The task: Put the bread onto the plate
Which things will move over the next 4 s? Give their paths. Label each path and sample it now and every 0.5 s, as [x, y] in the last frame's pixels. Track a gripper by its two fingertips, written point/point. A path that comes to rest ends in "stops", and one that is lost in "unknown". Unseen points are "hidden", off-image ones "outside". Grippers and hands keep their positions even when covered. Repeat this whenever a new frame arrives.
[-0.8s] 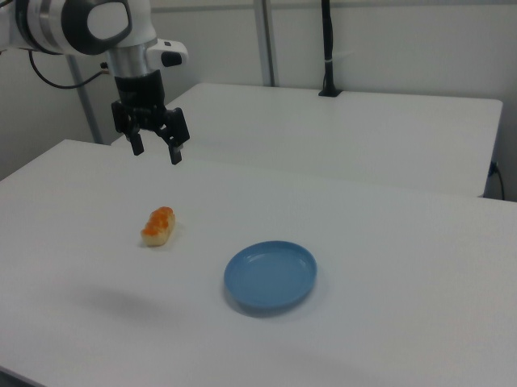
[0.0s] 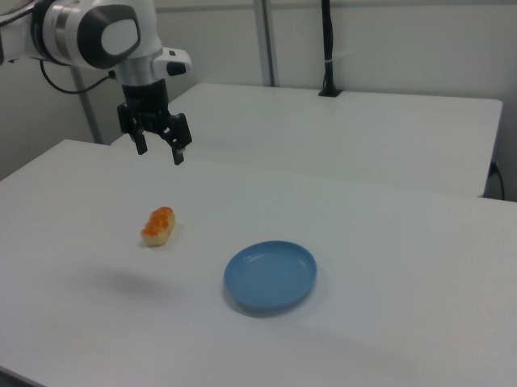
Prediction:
golden bread roll: [158, 227] [158, 227] [160, 219] [164, 197] [168, 174] [194, 177] [260, 226] [269, 250] [270, 269]
gripper: [180, 162]/[146, 153] [162, 184]/[130, 179] [169, 216]/[138, 213] [169, 232]/[148, 231] [161, 192]/[150, 191] [212, 172]/[198, 172] [275, 227]/[260, 226] [286, 262]/[259, 261] [268, 210]/[236, 202]

